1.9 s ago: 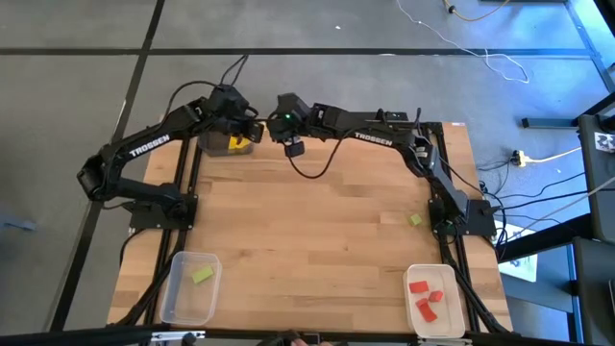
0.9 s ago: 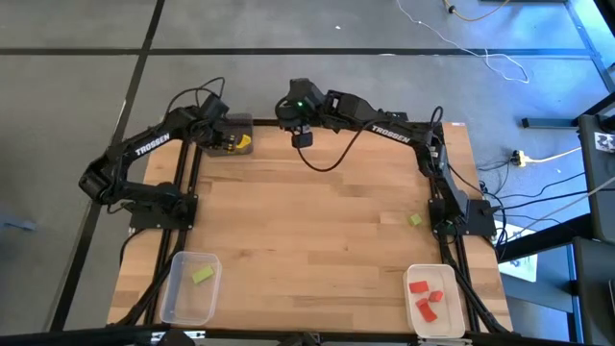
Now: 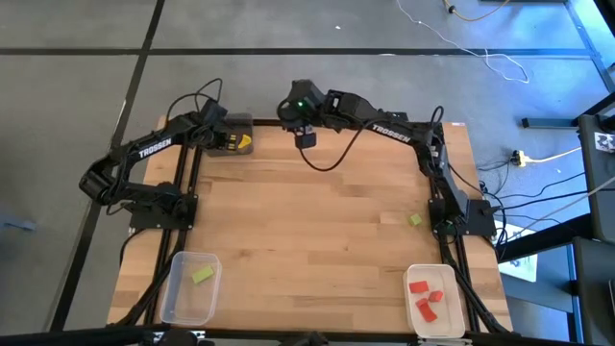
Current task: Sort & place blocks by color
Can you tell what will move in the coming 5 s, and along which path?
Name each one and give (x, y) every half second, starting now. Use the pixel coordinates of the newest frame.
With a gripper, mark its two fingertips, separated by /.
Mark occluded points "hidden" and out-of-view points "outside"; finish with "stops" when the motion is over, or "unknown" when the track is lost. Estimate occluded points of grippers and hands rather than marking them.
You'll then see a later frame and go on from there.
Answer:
robot's left gripper: (218, 142)/(224, 143) (225, 128)/(230, 130) (237, 135)/(241, 137) stops
robot's right gripper: (289, 116)/(289, 105) (335, 95)/(339, 85) (364, 101)/(372, 96) (383, 99)/(392, 96) (396, 124)/(405, 122) (403, 129)/(411, 129) (399, 131)/(408, 130) (400, 134)/(409, 134) (400, 134)/(408, 134) stops

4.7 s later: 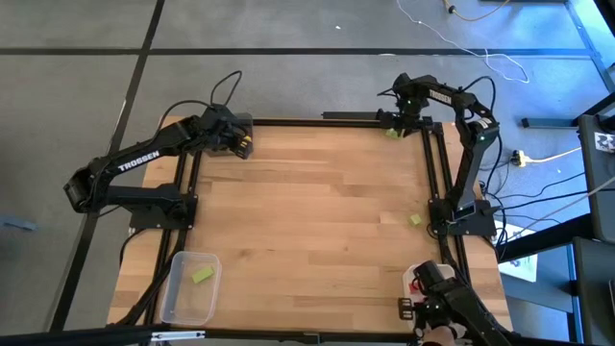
green arch block: (394, 132) (392, 131) (391, 131) (389, 131) (386, 138) (366, 145) (342, 144) (317, 143) (293, 142) (289, 143) (286, 144)
robot's left gripper: (239, 137)/(243, 139) (239, 137)/(243, 139) (239, 137)/(243, 139) (239, 137)/(243, 139) (239, 137)/(243, 139) (239, 137)/(243, 139) (244, 143)/(248, 145) (252, 155)/(256, 155) (262, 153)/(265, 153) (261, 147)/(264, 148) (271, 144)/(274, 144)
robot's right gripper: (399, 136)/(403, 137) (399, 136)/(404, 137) (397, 134)/(402, 135) (397, 133)/(398, 133) (393, 140)/(394, 140) (372, 144)/(373, 144) (348, 141)/(348, 140) (323, 132)/(324, 132) (302, 135)/(302, 134) (295, 137)/(296, 136) (294, 139)/(294, 138)

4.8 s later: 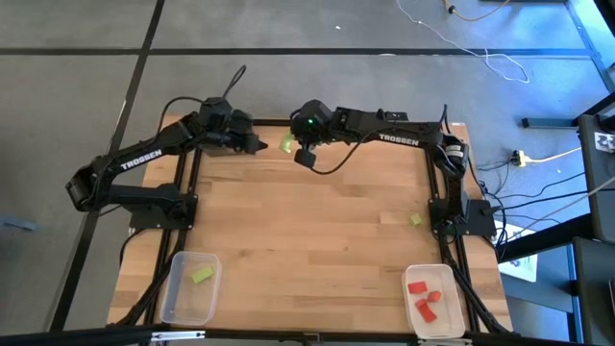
green arch block: (286, 143) (285, 146) (283, 146) (283, 146) (282, 145) (282, 145) (281, 145) (278, 151) (267, 172) (221, 224) (187, 262)
robot's left gripper: (265, 145)/(268, 145) (274, 146)/(277, 147) (275, 144)/(277, 145) (277, 144)/(280, 145) (279, 143)/(282, 143) (281, 143)/(283, 144) (281, 142)/(281, 142) (279, 145)/(279, 145) (269, 161)/(269, 161) (223, 221)/(224, 222) (186, 258)/(186, 259)
robot's right gripper: (295, 137)/(296, 136) (292, 141)/(293, 140) (291, 140)/(292, 139) (291, 140)/(292, 139) (291, 140)/(291, 138) (289, 139)/(290, 138) (289, 139)/(290, 137) (288, 140)/(289, 139) (288, 135)/(290, 128) (296, 125)/(298, 116) (304, 128)/(306, 119)

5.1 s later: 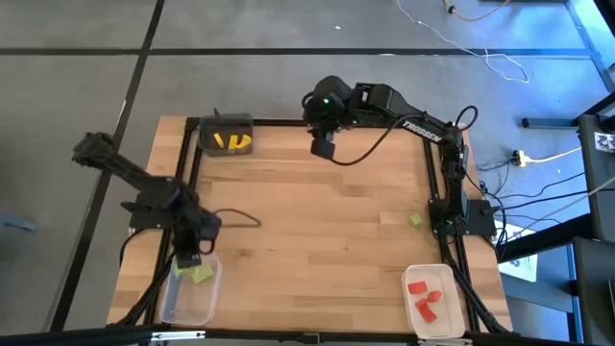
green arch block: (182, 268) (186, 279) (191, 289) stops
robot's left gripper: (188, 265)/(188, 266) (194, 279)/(194, 280) (194, 285)/(196, 289) (208, 288)/(210, 292) (236, 250)/(238, 253) (235, 198)/(236, 203) (211, 179)/(211, 184) (210, 172)/(210, 177) stops
robot's right gripper: (307, 131)/(309, 122) (318, 139)/(319, 130) (318, 143)/(318, 134) (332, 150)/(332, 142) (356, 141)/(357, 132) (385, 151)/(389, 145) (394, 177)/(402, 174) (411, 199)/(418, 196) (413, 210)/(420, 206) (401, 212)/(406, 209) (398, 213)/(407, 207)

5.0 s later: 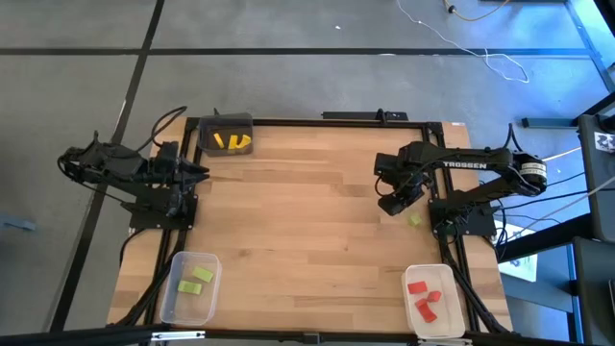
robot's right gripper: (398, 213)/(407, 207) (403, 210)/(415, 203) (412, 223)/(425, 217) (407, 224)/(421, 219) (407, 223)/(420, 221) (403, 224)/(416, 221) (368, 209)/(380, 205) (374, 202)/(386, 197) (373, 203)/(379, 192) (373, 206)/(377, 195) (372, 209)/(375, 197)

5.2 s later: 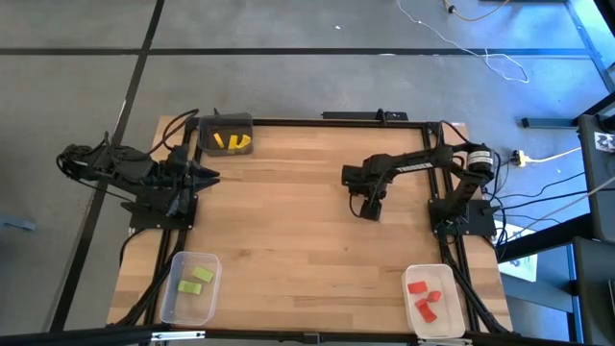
robot's left gripper: (220, 175)/(221, 180) (220, 169)/(221, 173) (223, 167)/(224, 171) (234, 161)/(235, 162) (241, 161)/(243, 164) (246, 157)/(249, 159) (255, 153)/(258, 156) (257, 154)/(258, 155) (263, 155)/(266, 157) (275, 148)/(278, 150) (282, 157)/(282, 163)
robot's right gripper: (372, 207)/(375, 197) (350, 197)/(352, 191) (314, 161)/(316, 153) (299, 153)/(301, 144) (299, 155)/(300, 146) (299, 155)/(300, 146) (298, 155)/(299, 147) (298, 155)/(299, 147) (298, 155)/(299, 147) (297, 157)/(298, 148) (294, 164)/(294, 155)

